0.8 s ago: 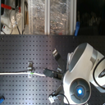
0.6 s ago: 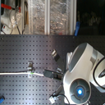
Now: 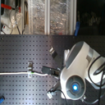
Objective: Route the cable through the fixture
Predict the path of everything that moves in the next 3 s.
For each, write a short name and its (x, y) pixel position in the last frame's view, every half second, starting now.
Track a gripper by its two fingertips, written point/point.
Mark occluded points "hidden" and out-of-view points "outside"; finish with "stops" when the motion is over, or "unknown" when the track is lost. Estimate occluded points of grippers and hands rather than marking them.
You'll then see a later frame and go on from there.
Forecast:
white cable: (52, 74) (52, 74) (51, 74) (50, 74) (49, 73) stops
robot's right gripper: (63, 69)/(64, 68) (60, 69)/(60, 68) (60, 70)/(60, 69) (58, 69)/(58, 68) (54, 68)/(55, 67) (54, 68)/(54, 67) (51, 67)/(51, 66)

